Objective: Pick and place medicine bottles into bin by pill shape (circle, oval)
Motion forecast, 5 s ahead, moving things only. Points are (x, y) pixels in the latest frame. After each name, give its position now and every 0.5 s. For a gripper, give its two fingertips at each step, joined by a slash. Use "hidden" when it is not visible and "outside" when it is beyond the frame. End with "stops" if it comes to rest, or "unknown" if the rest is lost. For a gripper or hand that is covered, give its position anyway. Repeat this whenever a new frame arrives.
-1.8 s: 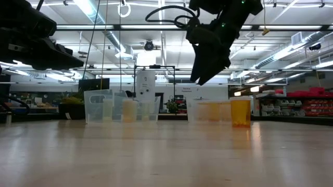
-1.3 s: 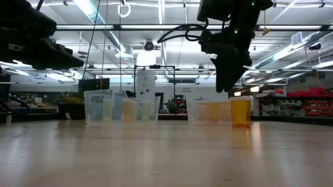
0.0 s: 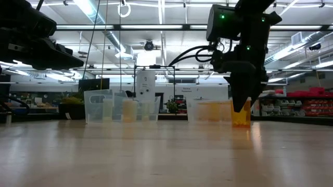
orange medicine bottle: (241, 114) (241, 114) (242, 113) (237, 109) (215, 86) (214, 82) (216, 91) (216, 99) (220, 102) (224, 106) (224, 107)
robot's right gripper: (237, 111)/(247, 109) (235, 114)/(244, 113) (237, 114)/(243, 114) (232, 110)/(239, 110) (202, 78)/(210, 80) (211, 83)/(219, 84) (210, 92)/(217, 93) (210, 100)/(218, 100) (216, 105)/(223, 104) (217, 108)/(224, 108) (217, 108)/(225, 108)

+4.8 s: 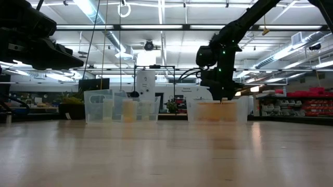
robot's right gripper: (217, 108)/(224, 108) (220, 109)/(229, 108) (219, 109)/(229, 108) (218, 109)/(229, 108) (210, 94)/(220, 94) (200, 62)/(209, 64) (197, 34)/(204, 39) (187, 20)/(193, 26) (184, 3)/(189, 10) outside/(193, 5) outside/(210, 0)

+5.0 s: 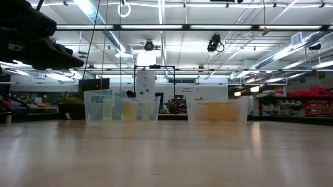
robot's right gripper: outside/(210, 0) (212, 8)/(215, 17) (224, 19)/(224, 29) (239, 31)/(236, 41) (254, 26)/(244, 38) (266, 24)/(253, 38) (269, 38)/(256, 51) (268, 43)/(257, 55) stops

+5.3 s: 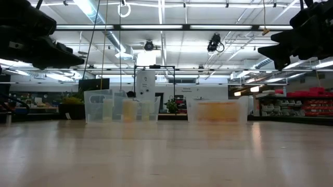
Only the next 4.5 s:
robot's left gripper: (83, 63)/(80, 63) (83, 49)/(81, 48) (76, 40)/(73, 38) (77, 37)/(74, 34) (77, 39)/(74, 37) (76, 36)/(73, 34) stops

